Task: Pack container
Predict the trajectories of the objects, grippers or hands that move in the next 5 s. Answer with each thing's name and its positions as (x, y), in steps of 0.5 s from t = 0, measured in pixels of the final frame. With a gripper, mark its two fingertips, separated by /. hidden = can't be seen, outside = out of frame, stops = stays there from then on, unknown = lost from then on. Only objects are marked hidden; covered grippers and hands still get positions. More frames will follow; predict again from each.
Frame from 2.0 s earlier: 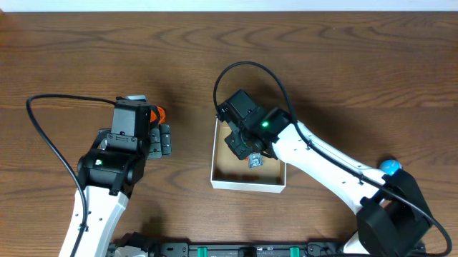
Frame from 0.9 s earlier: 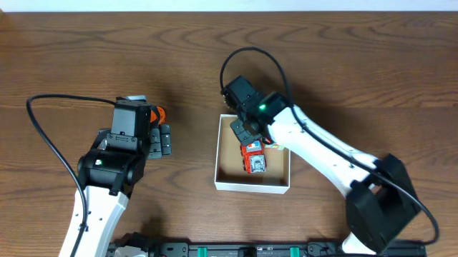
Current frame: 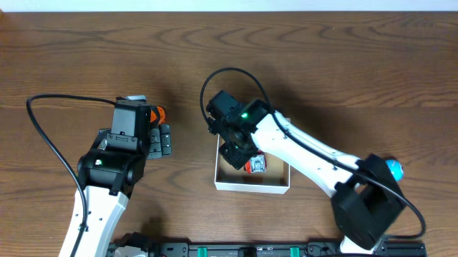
right gripper: (239, 164)/(246, 158) (240, 153)/(247, 148) (242, 148)/(249, 143) (244, 155)/(251, 149) (244, 167)/(251, 162) (243, 178)/(251, 173) (244, 177)/(251, 172) (245, 173)/(252, 168) (247, 171)/(254, 166) (249, 171)/(256, 166) (252, 166)/(259, 161)

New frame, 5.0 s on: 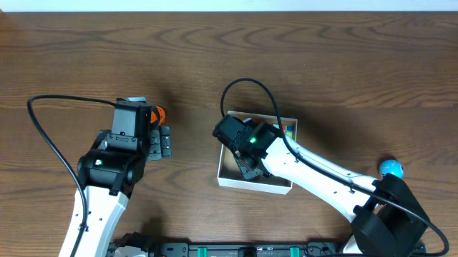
blue ball: (391, 171) (391, 171) (391, 171) (391, 171) (391, 171) (391, 171) (391, 171) (390, 171) (389, 171) (383, 168) (374, 168)
right gripper: (252, 166)/(259, 161) (252, 166)/(259, 161) (247, 173)/(254, 168) (326, 123)/(372, 132) (370, 127)/(413, 152) (373, 146)/(410, 177) (370, 150)/(407, 181) (367, 153)/(402, 185) (369, 155)/(400, 183) (374, 160)/(392, 177) (356, 152)/(375, 164)

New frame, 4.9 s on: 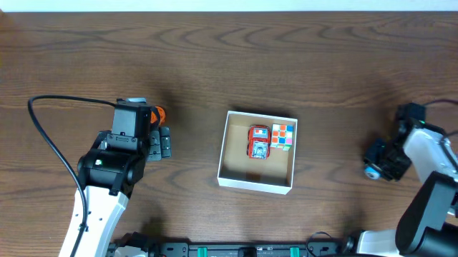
blue ball: (374, 168) hidden hidden (237, 138) stops
left gripper: (103, 133)/(165, 131) (103, 133)/(165, 131) (103, 133)/(165, 131) (103, 133)/(165, 131) (103, 133)/(165, 131) (105, 133)/(166, 130) (108, 123)/(168, 120) (111, 97)/(165, 97) (121, 110)/(170, 110) (132, 114)/(168, 114) (145, 116)/(163, 115)
right gripper: (366, 160)/(384, 176) (318, 122)/(339, 117) (240, 143)/(258, 131) (235, 146)/(249, 130) (231, 147)/(247, 129) (279, 122)/(314, 114) (347, 101)/(400, 112) (352, 120)/(403, 136) (350, 124)/(401, 139) stops

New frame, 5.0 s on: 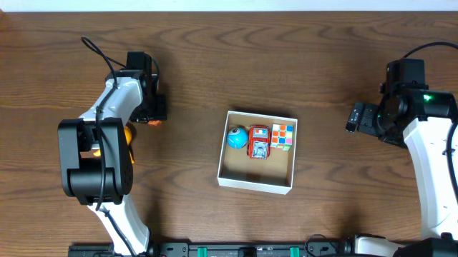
round orange toy: (155, 116) hidden hidden hidden hidden hidden hidden (278, 161) stops
left gripper: (145, 116)/(163, 115) (149, 101)/(167, 102) (193, 120)/(209, 126) (246, 147)/(260, 158) (259, 152)/(276, 170) (262, 153)/(284, 175) (237, 141)/(266, 167) (165, 123)/(206, 139) (89, 124)/(135, 122) (87, 140)/(131, 138) (100, 149)/(133, 149)

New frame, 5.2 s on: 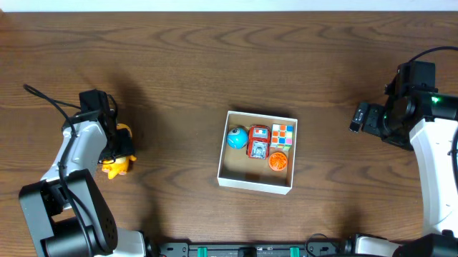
yellow rubber animal: (118, 151) (134, 139) (180, 130) (231, 147) (241, 152) (244, 153) (253, 161) (249, 167) (254, 168) stops
left gripper: (105, 150)/(132, 151) (120, 139)/(144, 141) (167, 128)/(185, 137) (221, 138)/(231, 157) (231, 143)/(239, 163) (234, 145)/(242, 164) (244, 152)/(249, 173) (241, 155)/(245, 179) (228, 145)/(241, 178) (175, 127)/(211, 153) (114, 111)/(170, 114)
right gripper: (354, 126)/(405, 144) (359, 128)/(395, 140) (347, 131)/(360, 133) (309, 130)/(315, 130) (296, 125)/(302, 125) (295, 124)/(301, 124) (301, 124)/(306, 124) (326, 121)/(332, 122) (334, 118)/(342, 119) (331, 108)/(355, 110) (329, 87)/(380, 90)

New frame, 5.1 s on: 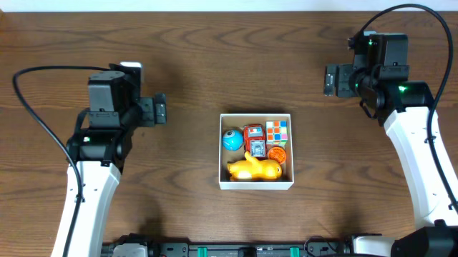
left gripper: (102, 109)/(161, 106) (85, 117)/(150, 113) (81, 142)/(145, 138) (83, 158)/(143, 153) (85, 164)/(143, 160) (86, 167)/(144, 163) (86, 167)/(144, 163) (86, 167)/(144, 163) (86, 167)/(144, 163) (86, 168)/(142, 161) (87, 168)/(140, 158)
right gripper: (328, 83)/(385, 85) (350, 109)/(409, 113) (351, 146)/(410, 152) (345, 163)/(404, 169) (345, 161)/(404, 166) (340, 153)/(393, 154) (330, 142)/(373, 139) (326, 145)/(368, 139) stops

